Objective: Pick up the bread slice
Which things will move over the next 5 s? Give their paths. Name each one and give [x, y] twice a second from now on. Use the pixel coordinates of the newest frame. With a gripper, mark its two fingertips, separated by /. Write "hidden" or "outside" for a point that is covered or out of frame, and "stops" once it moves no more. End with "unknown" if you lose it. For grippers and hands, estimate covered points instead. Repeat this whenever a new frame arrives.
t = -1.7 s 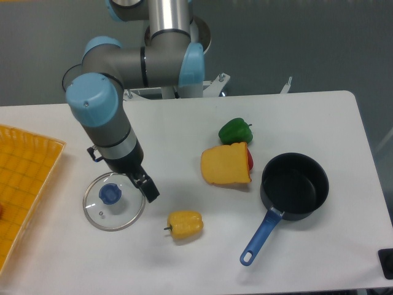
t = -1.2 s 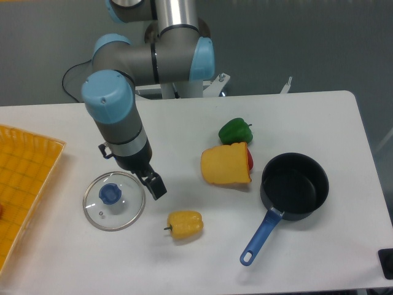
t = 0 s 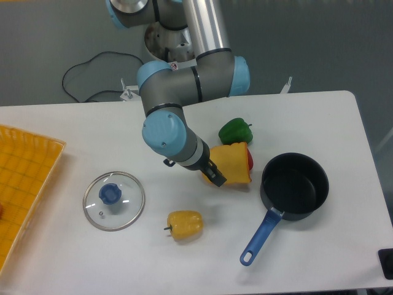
gripper: [220, 177]/[200, 153] [227, 169]/[206, 147] [238, 165]/[215, 144] [241, 162]/[220, 140] [243, 161]/[221, 140] [245, 163]/[223, 143] [247, 162]/[225, 142] stops

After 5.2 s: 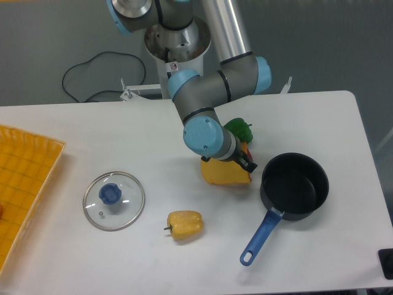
bread slice: [227, 164] [228, 166] [232, 176] [232, 176] [232, 176] [232, 176] [232, 176] [232, 176] [232, 176] [236, 179] [238, 180]
red bell pepper: [241, 159] [244, 159] [249, 157] [249, 157] [249, 157] [249, 157] [249, 157] [249, 157] [251, 155] [255, 152] [257, 152]
gripper: [250, 163]/[228, 143] [248, 162]/[233, 149] [246, 161]/[237, 154] [241, 160]/[239, 158] [248, 170]/[224, 151] [234, 173]/[212, 153] [236, 175]/[214, 156] [235, 176]/[213, 157] [235, 176]/[213, 158] [231, 172]/[221, 164] [228, 171]/[226, 170]

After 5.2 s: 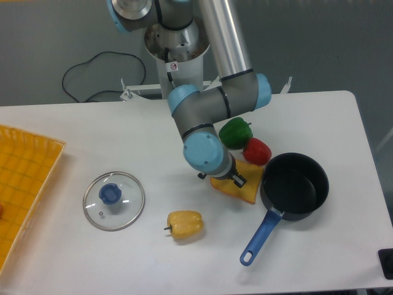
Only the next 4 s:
gripper: [235, 177]/[225, 167] [252, 193]/[230, 172] [253, 196]/[231, 175] [252, 193]/[230, 173] [252, 194]/[230, 174] [252, 194]/[230, 174] [249, 193]/[232, 177] [245, 188]/[241, 185] [240, 180]/[240, 180]

